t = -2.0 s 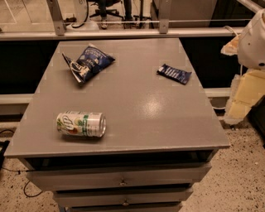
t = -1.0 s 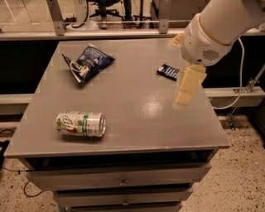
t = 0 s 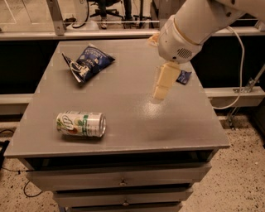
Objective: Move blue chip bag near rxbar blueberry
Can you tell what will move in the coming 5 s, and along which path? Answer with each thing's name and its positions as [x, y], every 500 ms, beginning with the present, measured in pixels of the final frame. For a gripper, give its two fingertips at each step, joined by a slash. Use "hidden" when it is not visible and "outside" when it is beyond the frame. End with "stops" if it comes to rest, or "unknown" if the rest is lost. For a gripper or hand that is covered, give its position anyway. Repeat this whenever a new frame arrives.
blue chip bag: [88, 63] [88, 63] [88, 63] [88, 63] [88, 63] [88, 63] [88, 63] [88, 63] [87, 62] [88, 58] [96, 51]
robot gripper: [156, 101]/[149, 42] [145, 94]/[146, 39] [130, 88]/[138, 39] [113, 83]/[128, 41] [97, 77]/[116, 42] [86, 74]/[108, 43] [80, 72]/[101, 44] [79, 73]/[97, 46] [84, 71]/[94, 53] [91, 65]/[96, 55] [99, 56]/[105, 47]

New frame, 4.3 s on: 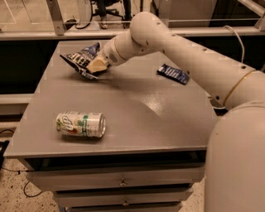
blue chip bag: [86, 61] [93, 53] [101, 45] [107, 38] [124, 29] [145, 31] [156, 36] [160, 41] [161, 41] [158, 50] [158, 53]
robot gripper: [88, 68]/[94, 58] [97, 59]/[102, 49] [105, 50]/[110, 41] [113, 43]/[118, 34] [129, 35]/[134, 27] [147, 37]/[152, 29] [157, 42]/[162, 34] [161, 46]/[166, 38] [162, 46]/[166, 38] [154, 53]/[176, 31] [154, 53]/[188, 24]

